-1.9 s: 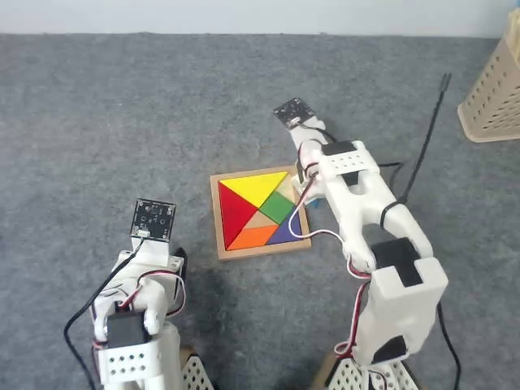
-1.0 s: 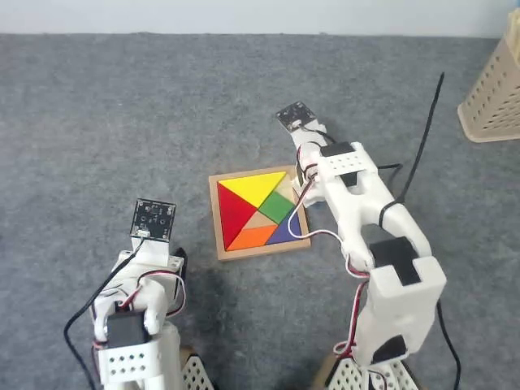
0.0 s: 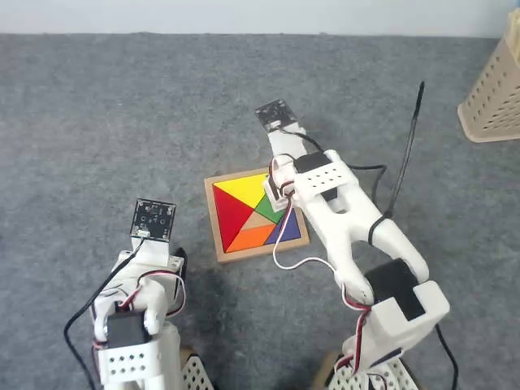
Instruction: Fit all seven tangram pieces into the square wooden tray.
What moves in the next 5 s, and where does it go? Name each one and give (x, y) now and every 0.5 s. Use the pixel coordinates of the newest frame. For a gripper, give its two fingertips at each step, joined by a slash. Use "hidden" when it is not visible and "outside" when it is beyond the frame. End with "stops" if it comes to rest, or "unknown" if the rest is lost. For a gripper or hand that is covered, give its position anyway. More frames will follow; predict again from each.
small blue triangle: (294, 185) (296, 184) (294, 183) (292, 183) (287, 182) (283, 182) (281, 183) (279, 184) (283, 184) (291, 182) (298, 179)
right gripper: (285, 188)/(301, 182) (288, 186)/(303, 180) (286, 184)/(301, 178) (284, 182)/(299, 176) (278, 184)/(293, 177) (275, 185)/(290, 177) (276, 185)/(290, 178) (276, 184)/(291, 177) (275, 186)/(290, 178) (282, 186)/(297, 178) (289, 183)/(304, 176)

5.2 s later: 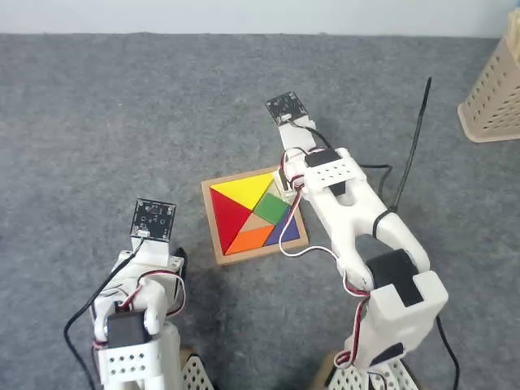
small blue triangle: (298, 179) (301, 177) (308, 173) (312, 170) (305, 172) (302, 174) (295, 176) (301, 169) (315, 162) stops
right gripper: (289, 182)/(305, 175) (292, 180)/(307, 174) (299, 175)/(315, 170) (303, 171)/(319, 167) (295, 175)/(310, 169) (291, 178)/(306, 171) (276, 183)/(291, 174) (288, 174)/(303, 166) (307, 165)/(321, 157) stops

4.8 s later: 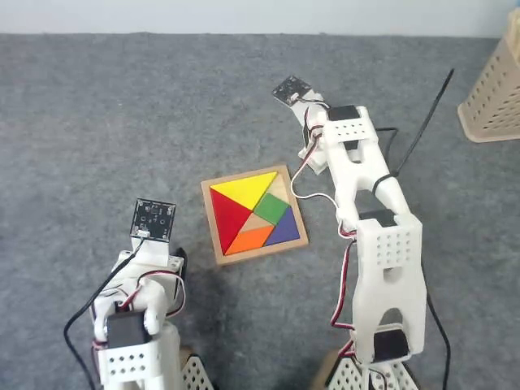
small blue triangle: (317, 158) (318, 159) (299, 177) (283, 187) (276, 190) (275, 192) (271, 191) (271, 194) (272, 194) (277, 191) (277, 188)
right gripper: (310, 163)/(323, 154) (311, 164)/(324, 154) (289, 175)/(304, 166) (275, 184)/(284, 171) (271, 183)/(278, 170) (271, 176)/(283, 167) (258, 180)/(268, 173) (256, 188)/(265, 181) (258, 195)/(267, 189) (271, 189)/(278, 184) (268, 186)/(275, 181)

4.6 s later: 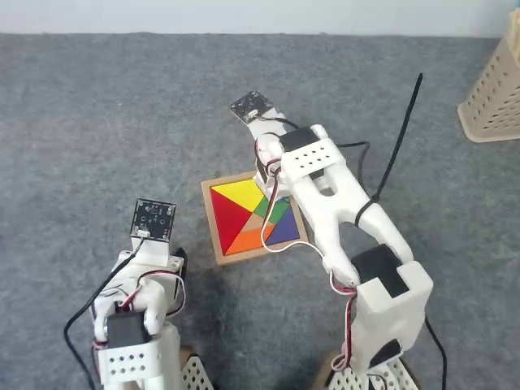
right gripper: (274, 188)/(281, 183) (267, 185)/(274, 180) (260, 183)/(267, 178) (259, 184)/(266, 179) (262, 187)/(269, 182) (265, 190)/(272, 185) (267, 193)/(273, 188) (271, 185)/(278, 180) (272, 183)/(278, 178) (266, 192)/(273, 187) (270, 186)/(277, 181)

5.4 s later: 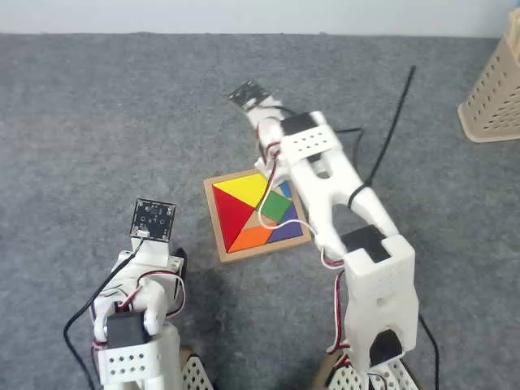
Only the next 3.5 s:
right gripper: (272, 175)/(279, 170) (276, 176)/(282, 171) (279, 178)/(286, 173) (280, 181)/(287, 176) (272, 192)/(278, 187) (277, 198)/(283, 194) (323, 232)/(330, 229) (350, 252)/(357, 250)

